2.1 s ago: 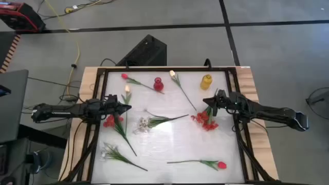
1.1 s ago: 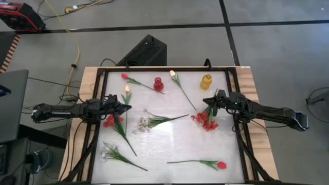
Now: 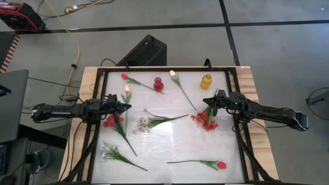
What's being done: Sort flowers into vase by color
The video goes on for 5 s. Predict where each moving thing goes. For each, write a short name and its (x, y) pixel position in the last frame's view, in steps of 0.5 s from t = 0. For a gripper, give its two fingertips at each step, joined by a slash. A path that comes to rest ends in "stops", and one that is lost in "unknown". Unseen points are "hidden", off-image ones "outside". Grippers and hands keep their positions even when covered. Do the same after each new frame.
red flower bunch: (206, 117) (206, 117) (206, 117) (206, 117) (206, 117) (205, 117) (203, 117) (198, 118) (180, 67) (168, 61) (155, 55)
robot's left gripper: (132, 106)/(132, 106) (130, 99)/(130, 99) (129, 89)/(129, 89) (143, 90)/(143, 90) (146, 94)/(147, 97) (145, 95)/(147, 99) (144, 99)/(146, 103) (144, 101)/(146, 104) (143, 101)/(145, 105) (134, 91)/(137, 94) (137, 93)/(139, 97)
robot's right gripper: (203, 101)/(203, 100) (203, 101)/(203, 100) (204, 95)/(204, 94) (206, 103)/(206, 101) (216, 109)/(212, 103) (215, 107)/(210, 103) (212, 110)/(210, 109) (204, 113)/(204, 113) (176, 77)/(175, 76) (163, 62)/(163, 62) (157, 63)/(157, 62)

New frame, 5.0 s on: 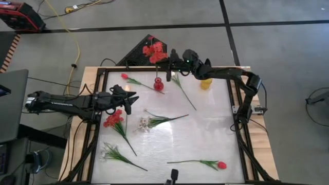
red flower bunch: (155, 55) (155, 58) (155, 61) (152, 62) stops
red flower bunch: (118, 126) (118, 126) (118, 126) (118, 126) (118, 126) (118, 126) (118, 126) (118, 125) (114, 125) (131, 131) (142, 131)
robot's left gripper: (137, 93)/(139, 97) (137, 93)/(139, 97) (137, 93)/(139, 97) (138, 100)/(140, 103) (134, 123)/(134, 127) (128, 136)/(125, 141) (128, 135)/(124, 140) (124, 140)/(124, 140) (132, 119)/(132, 119) (139, 114)/(140, 114) (154, 114)/(154, 114)
robot's right gripper: (157, 63)/(157, 62) (158, 66)/(158, 65) (157, 70)/(158, 67) (166, 78)/(167, 70) (172, 92)/(172, 83) (169, 109)/(167, 100) (169, 110)/(168, 101) (169, 110)/(168, 101) (167, 109)/(165, 99) (155, 108)/(150, 99) (153, 111)/(148, 103)

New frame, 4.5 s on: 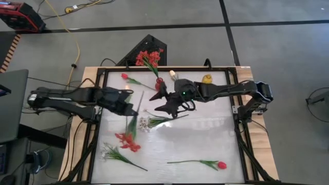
red flower bunch: (131, 131) (142, 131) (150, 120) (155, 91) (160, 67) (165, 53) (160, 53) (158, 53) (154, 52) (150, 52) (160, 43)
robot's left gripper: (139, 114)/(140, 114) (154, 114)/(154, 114) (154, 112)/(154, 112) (140, 88)/(141, 89) (130, 80)/(133, 81) (135, 83)/(139, 85) (136, 84)/(139, 85) (135, 84)/(139, 86) (135, 84)/(139, 86) (135, 84)/(139, 86) (155, 78)/(158, 84)
robot's right gripper: (155, 108)/(150, 99) (153, 111)/(148, 103) (153, 108)/(153, 107) (162, 102)/(162, 101) (165, 66)/(166, 65) (160, 69)/(160, 68) (157, 69)/(157, 69) (157, 70)/(158, 68) (157, 70)/(158, 67) (160, 61)/(160, 60) (166, 66)/(166, 65)

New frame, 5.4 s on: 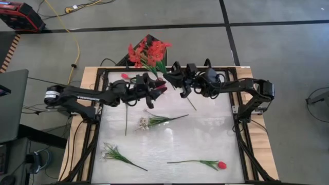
red flower bunch: (155, 58) (152, 61) (149, 64) (148, 65) (149, 65) (151, 65) (154, 66) (155, 70) (163, 86) (167, 98) (172, 109)
robot's left gripper: (166, 82)/(167, 87) (170, 84)/(172, 89) (171, 85)/(172, 89) (166, 87)/(166, 87) (158, 94)/(158, 94) (160, 96)/(160, 96) (160, 97)/(160, 97) (160, 96)/(160, 96) (154, 90)/(157, 95) (151, 98)/(152, 100) (163, 103)/(162, 109)
robot's right gripper: (164, 76)/(164, 75) (160, 80)/(160, 79) (159, 81)/(159, 80) (164, 81)/(162, 79) (161, 90)/(159, 83) (159, 93)/(158, 86) (158, 93)/(157, 89) (157, 90)/(157, 90) (159, 85)/(159, 85) (170, 93)/(169, 91) (184, 97)/(183, 95)

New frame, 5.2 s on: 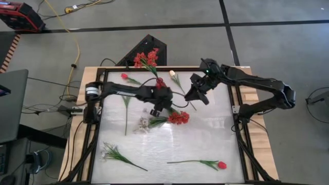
red flower bunch: (174, 114) (176, 112) (180, 96) (180, 70) (174, 58) (175, 61) (174, 62) (172, 65) stops
robot's left gripper: (166, 102)/(164, 106) (162, 103)/(161, 105) (164, 98)/(164, 98) (170, 73)/(170, 73) (169, 70)/(169, 70) (169, 71)/(169, 71) (166, 73)/(166, 74) (163, 73)/(165, 76) (155, 86)/(156, 89) (147, 108)/(147, 111) (153, 113)/(152, 116)
robot's right gripper: (186, 101)/(185, 98) (186, 106)/(185, 103) (192, 102)/(191, 99) (198, 95)/(197, 91) (198, 96)/(197, 93) (198, 97)/(197, 93) (198, 97)/(197, 93) (198, 97)/(198, 93) (198, 97)/(197, 94) (196, 120)/(196, 117) (199, 158)/(198, 155)

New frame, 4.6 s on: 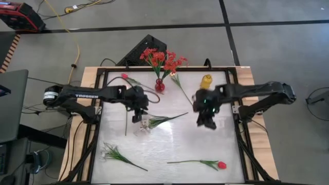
red tulip: (204, 163) (204, 163) (204, 163) (205, 161) (195, 127) (185, 109) (175, 98) (173, 89) (176, 83) (179, 78) (179, 78)
robot's left gripper: (148, 111)/(148, 114) (154, 113)/(153, 117) (153, 115)/(152, 119) (153, 115)/(152, 118) (158, 111)/(157, 112) (160, 107)/(161, 108) (161, 109)/(161, 109) (162, 102)/(162, 102) (167, 95)/(167, 95) stops
robot's right gripper: (198, 128)/(197, 125) (198, 162)/(197, 158) (197, 163)/(197, 159) (199, 163)/(199, 163) (190, 124)/(190, 124) (170, 99)/(170, 99) (168, 97)/(168, 97) (168, 102)/(168, 98) (174, 105)/(173, 101) (167, 93)/(166, 88) (162, 94)/(162, 92)

